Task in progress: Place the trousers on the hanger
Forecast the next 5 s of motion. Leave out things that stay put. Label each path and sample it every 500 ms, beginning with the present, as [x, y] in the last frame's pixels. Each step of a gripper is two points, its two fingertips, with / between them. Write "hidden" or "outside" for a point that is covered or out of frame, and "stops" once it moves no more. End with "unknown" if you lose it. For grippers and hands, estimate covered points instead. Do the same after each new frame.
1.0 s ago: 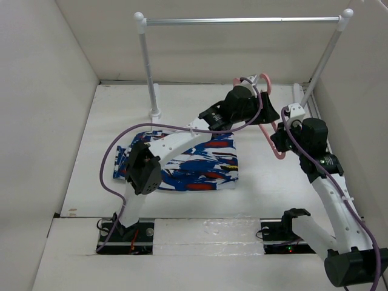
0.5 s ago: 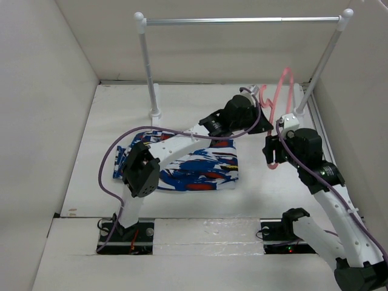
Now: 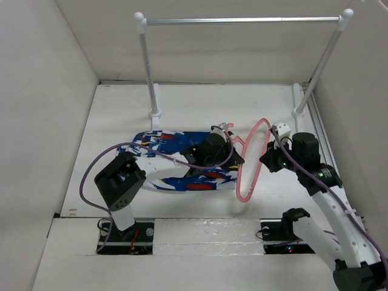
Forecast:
pink plastic hanger: [250, 159] [237, 158] [234, 157] [221, 153] [211, 155] [213, 149] [217, 144] [222, 138] [225, 134] [222, 119] [240, 100]
blue, white and red patterned trousers: [179, 161] [179, 161] [179, 160] [197, 155] [215, 154] [216, 155] [218, 155] [221, 153] [222, 154] [217, 136] [234, 121]
robot's left gripper: [243, 161]/[244, 160] [231, 163]/[233, 162] [228, 164]/[229, 163] [217, 158]/[219, 158] [204, 160]/[206, 160] [208, 151]/[210, 150] [218, 142]/[220, 142] [222, 134]/[224, 134] [226, 132]/[228, 132] [219, 121]/[221, 121] [220, 92]/[238, 90]
robot's right gripper: [259, 158]/[259, 158] [236, 164]/[242, 162] [226, 160]/[228, 160] [242, 149]/[242, 149] [266, 147]/[266, 147] [265, 152]/[265, 152] [262, 153]/[270, 153] [227, 159]/[235, 150] [209, 161]/[216, 157] [211, 151]/[213, 151] [228, 130]/[229, 130]

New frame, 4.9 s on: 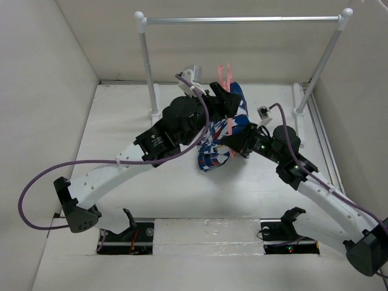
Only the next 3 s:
pink plastic hanger: [229, 110] [272, 71] [297, 52] [308, 55] [309, 59] stops
blue, white and red patterned trousers: [223, 129] [267, 98] [286, 81] [293, 86] [289, 86] stops
robot's left gripper: [223, 97]/[240, 95] [202, 98]/[222, 98] [193, 127]/[212, 126] [192, 129]/[212, 128] [191, 131]/[213, 130] [189, 129]/[214, 127] [151, 143]/[173, 136]
robot's right gripper: [221, 137]/[222, 138] [255, 95]/[256, 96] [280, 70]/[280, 71] [290, 74]/[290, 75] [293, 80]/[296, 87] [306, 67]/[323, 68] [255, 150]/[272, 139]

